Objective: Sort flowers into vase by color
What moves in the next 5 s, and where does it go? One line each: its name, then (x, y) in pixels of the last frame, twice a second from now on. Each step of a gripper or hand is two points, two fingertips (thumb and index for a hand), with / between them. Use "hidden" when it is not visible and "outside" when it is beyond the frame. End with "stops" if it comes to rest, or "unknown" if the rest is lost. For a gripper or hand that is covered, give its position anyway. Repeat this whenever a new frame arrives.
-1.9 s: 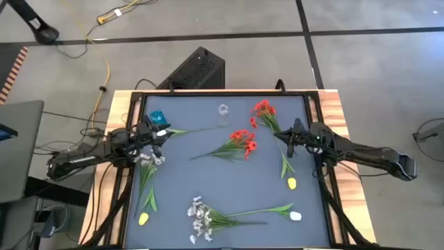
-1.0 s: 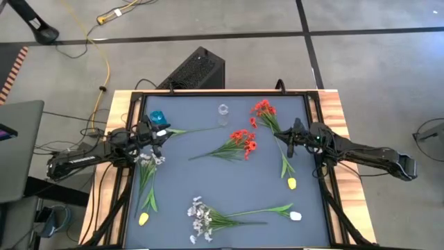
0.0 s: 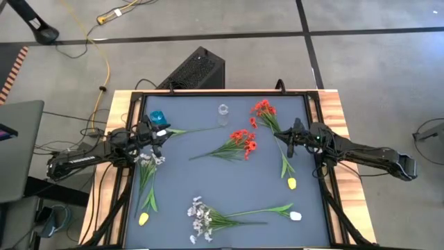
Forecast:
red flower bunch: (268, 121) (268, 121) (268, 121) (268, 121) (268, 121) (268, 121) (269, 114) (268, 105) (251, 88) (226, 82) (205, 92)
robot's left gripper: (171, 126)/(173, 132) (171, 126)/(173, 132) (172, 128)/(173, 132) (178, 132)/(178, 138) (193, 134)/(194, 142) (193, 134)/(194, 141) (193, 134)/(194, 141) (193, 134)/(194, 141) (193, 133)/(194, 141) (189, 137)/(190, 144) (182, 133)/(183, 141)
robot's right gripper: (274, 135)/(274, 135) (274, 135)/(274, 135) (273, 132)/(274, 131) (279, 118)/(280, 117) (282, 127)/(287, 123) (279, 132)/(284, 128) (279, 135)/(284, 131) (286, 118)/(286, 118) (250, 100)/(250, 99) (225, 96)/(226, 95) (200, 112)/(200, 112)

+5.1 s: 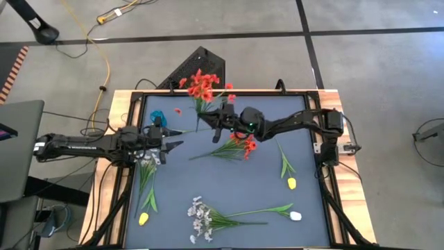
red flower bunch: (202, 94) (195, 109) (194, 112) (192, 112) (187, 108) (182, 103) (181, 104) (188, 112) (191, 116) (190, 117) (181, 108)
human hand: outside outside outside outside outside outside outside (418, 187)/(420, 197) (398, 135)/(398, 143) (373, 80)/(370, 87) (379, 43)/(377, 50)
robot's left gripper: (182, 133)/(183, 141) (186, 134)/(186, 141) (195, 132)/(195, 140) (198, 136)/(198, 137) (193, 130)/(193, 130) (180, 112)/(180, 112) (186, 127)/(186, 127) (191, 132)/(191, 132) (191, 132)/(191, 132) (188, 133)/(188, 133) (164, 121)/(169, 128)
robot's right gripper: (198, 115)/(198, 114) (192, 127)/(192, 126) (192, 130)/(192, 129) (192, 131)/(192, 130) (193, 131)/(195, 123) (199, 142)/(200, 130) (193, 139)/(194, 128) (186, 134)/(187, 122) (180, 136)/(182, 125) (179, 130)/(180, 130) (174, 113)/(175, 113)

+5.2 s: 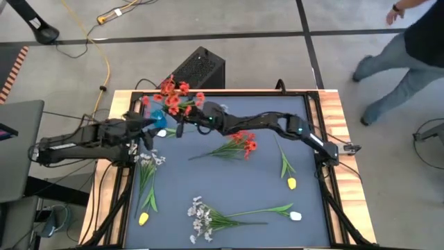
red flower bunch: (173, 100) (169, 89) (170, 93) (171, 96) stops
robot's left gripper: (157, 120)/(162, 126) (144, 111)/(150, 117) (143, 111)/(149, 117) (143, 112)/(150, 117) (143, 112)/(149, 117) (143, 112)/(149, 117) (144, 113)/(150, 119) (144, 114)/(150, 119) (144, 114)/(150, 120) (162, 127)/(166, 134) (184, 158)/(184, 168)
robot's right gripper: (164, 107)/(164, 107) (161, 95)/(162, 94) (159, 99)/(159, 99) (161, 101)/(161, 101) (160, 103)/(161, 101) (160, 108)/(163, 100) (172, 112)/(175, 102) (192, 119)/(193, 109) (204, 110)/(205, 99) (235, 113)/(238, 102) (252, 143)/(254, 132)

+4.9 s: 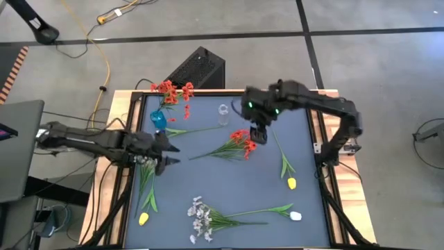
red flower bunch: (231, 147) (231, 147) (231, 147) (231, 150) (223, 151) (206, 137) (194, 128) (202, 131) (201, 126) (198, 130) (196, 134)
robot's left gripper: (180, 152)/(180, 161) (200, 162)/(201, 173) (209, 148)/(212, 157) (210, 157)/(210, 158) (205, 152)/(205, 152) (181, 146)/(181, 146) (184, 149)/(184, 149) (186, 148)/(186, 148) (188, 145)/(188, 145) (189, 144)/(189, 144) (191, 146)/(191, 148)
robot's right gripper: (251, 135)/(253, 124) (257, 165)/(260, 153) (251, 167)/(254, 156) (247, 163)/(250, 152) (245, 175)/(246, 162) (214, 184)/(212, 170) (185, 169)/(183, 157) (181, 162)/(181, 151) (180, 157)/(180, 145) (180, 154)/(181, 149) (184, 155)/(184, 155)

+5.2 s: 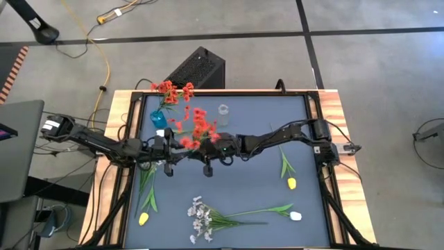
red flower bunch: (195, 136) (194, 138) (192, 140) (191, 141) (189, 135) (170, 119) (136, 98) (131, 92) (134, 89) (138, 87) (140, 88)
robot's left gripper: (191, 146)/(191, 152) (192, 145)/(193, 155) (193, 147)/(192, 159) (198, 153)/(197, 164) (197, 157)/(197, 158) (184, 144)/(184, 144) (155, 114)/(155, 114) (146, 105)/(146, 105) (148, 101)/(148, 101) (151, 99)/(151, 99) (153, 99)/(153, 99)
robot's right gripper: (188, 157)/(188, 157) (188, 158)/(188, 158) (189, 160)/(189, 159) (190, 161)/(190, 160) (190, 162)/(190, 161) (196, 162)/(196, 151) (202, 164)/(201, 153) stops

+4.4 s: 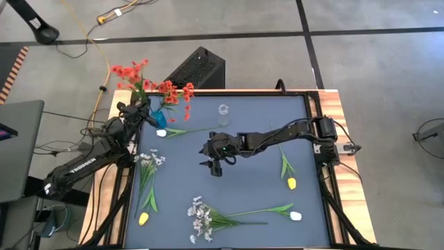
red flower bunch: (170, 98) (169, 99) (168, 101) (167, 102) (170, 110) (170, 129) (165, 137) (163, 132) (161, 126) (159, 123) (158, 120)
red flower bunch: (137, 87) (140, 88) (142, 89) (144, 90) (147, 95) (151, 101) (149, 104) (146, 103) (142, 101) (140, 100) (138, 99)
robot's left gripper: (150, 99)/(150, 99) (153, 99)/(153, 99) (155, 104)/(155, 104) (153, 105)/(155, 106) (156, 110)/(160, 112) (161, 115)/(165, 116) (160, 122)/(163, 123) (153, 115)/(157, 116) (151, 113)/(158, 116) stops
robot's right gripper: (200, 164)/(200, 153) (200, 164)/(200, 153) (198, 164)/(198, 153) (198, 164)/(198, 153) (198, 164)/(198, 153) (198, 164)/(198, 153) (199, 165)/(199, 154) (199, 165)/(200, 154) (196, 160)/(197, 150) (183, 146)/(184, 134) (162, 155)/(162, 142)

